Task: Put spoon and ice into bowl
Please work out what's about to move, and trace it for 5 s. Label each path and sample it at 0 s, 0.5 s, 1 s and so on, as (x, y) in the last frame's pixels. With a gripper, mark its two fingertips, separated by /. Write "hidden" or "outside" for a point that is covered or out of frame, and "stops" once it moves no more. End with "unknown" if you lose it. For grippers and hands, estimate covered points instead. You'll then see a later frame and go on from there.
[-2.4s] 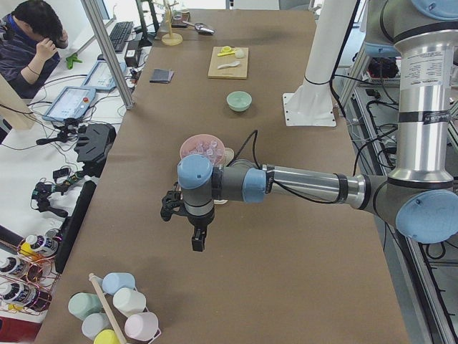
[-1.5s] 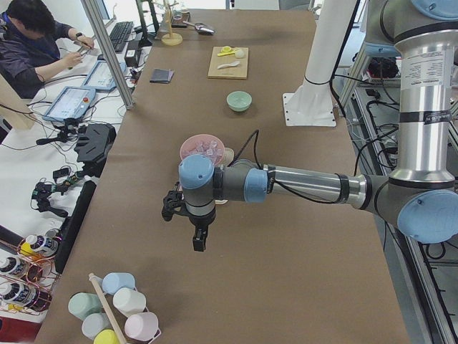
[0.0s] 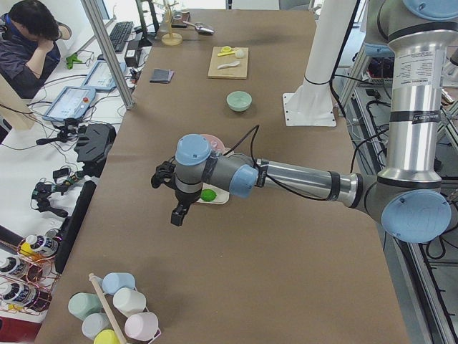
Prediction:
robot's left gripper: (179, 223)/(192, 202) (167, 203)/(182, 184) (172, 179)/(188, 163) (181, 158)/(194, 142) (195, 149)/(205, 133) (199, 155)/(208, 141) (201, 160)/(210, 147) stops

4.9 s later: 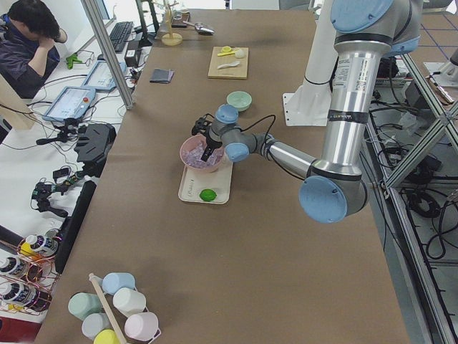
robot's left gripper: (204, 160)/(211, 149) (204, 159)/(210, 149) (205, 157)/(210, 149) (206, 155)/(209, 150) (206, 155)/(211, 147) (204, 154)/(209, 146) (196, 151)/(201, 144) (190, 151)/(195, 144) stops

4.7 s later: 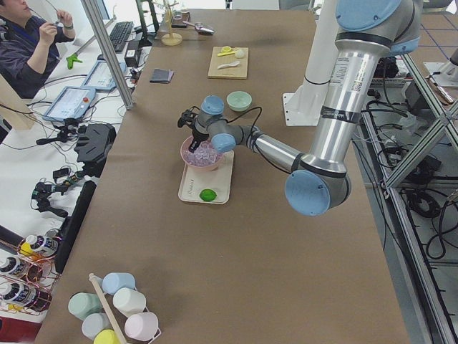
clear ice cube: (193, 152) (193, 152) (195, 145) (199, 133) (203, 122) (220, 113) (236, 104) (241, 102) (238, 105) stops
robot's left gripper: (192, 152)/(196, 145) (193, 154)/(197, 147) (194, 152)/(197, 149) (198, 142)/(200, 139) (203, 118)/(204, 114) (220, 100)/(221, 96) (237, 98)/(238, 95) (241, 98)/(242, 92) (230, 98)/(235, 83) (194, 118)/(203, 102) (164, 167)/(179, 151)
robot's right gripper: (228, 7)/(227, 1) (229, 7)/(227, 1) (229, 7)/(227, 1) (229, 7)/(227, 1) (229, 7)/(228, 1) (229, 7)/(228, 1) (229, 7)/(228, 1) (229, 7)/(228, 1) (228, 6)/(227, 1) (226, 12)/(225, 7) (222, 30)/(222, 23)

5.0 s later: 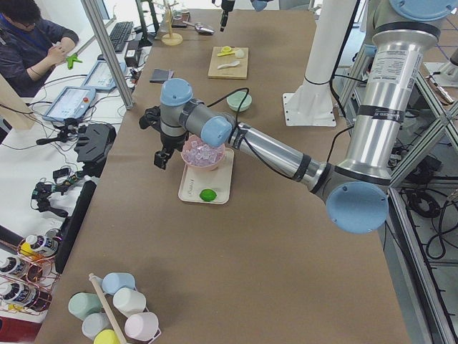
white spoon: (230, 65) (230, 65) (230, 65) (230, 65) (230, 65) (229, 65) (230, 69) (231, 77) (234, 85) (241, 90) (239, 95)
robot's left gripper: (164, 167)/(179, 151) (168, 218)/(186, 198) (173, 227)/(190, 207) (173, 227)/(190, 207) (173, 228)/(190, 207) (173, 228)/(190, 207) (173, 228)/(190, 207) (173, 227)/(190, 207) (173, 228)/(190, 208) stops
robot's right gripper: (222, 30)/(222, 24) (222, 56)/(221, 47) (225, 65)/(222, 57) (224, 68)/(221, 60) (223, 68)/(221, 63) (223, 66)/(222, 64) (220, 68)/(220, 66) (219, 74)/(220, 72) (227, 82)/(229, 81) (234, 86)/(236, 85) (233, 87)/(236, 85)

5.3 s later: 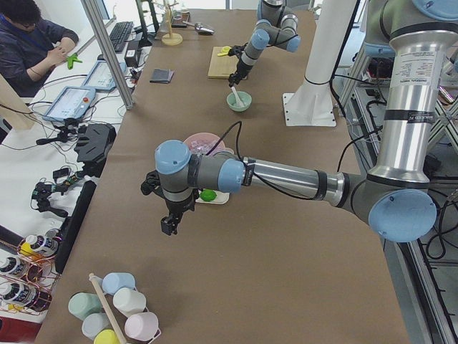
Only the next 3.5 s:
robot's left gripper: (175, 232)/(191, 211) (187, 246)/(200, 223) (205, 238)/(214, 213) (212, 238)/(219, 212) (212, 241)/(219, 215) (214, 244)/(221, 218) stops
robot's right gripper: (230, 86)/(235, 83) (221, 75)/(229, 68) (211, 53)/(216, 43) (213, 27)/(213, 18) (227, 5)/outside (238, 3)/outside stops

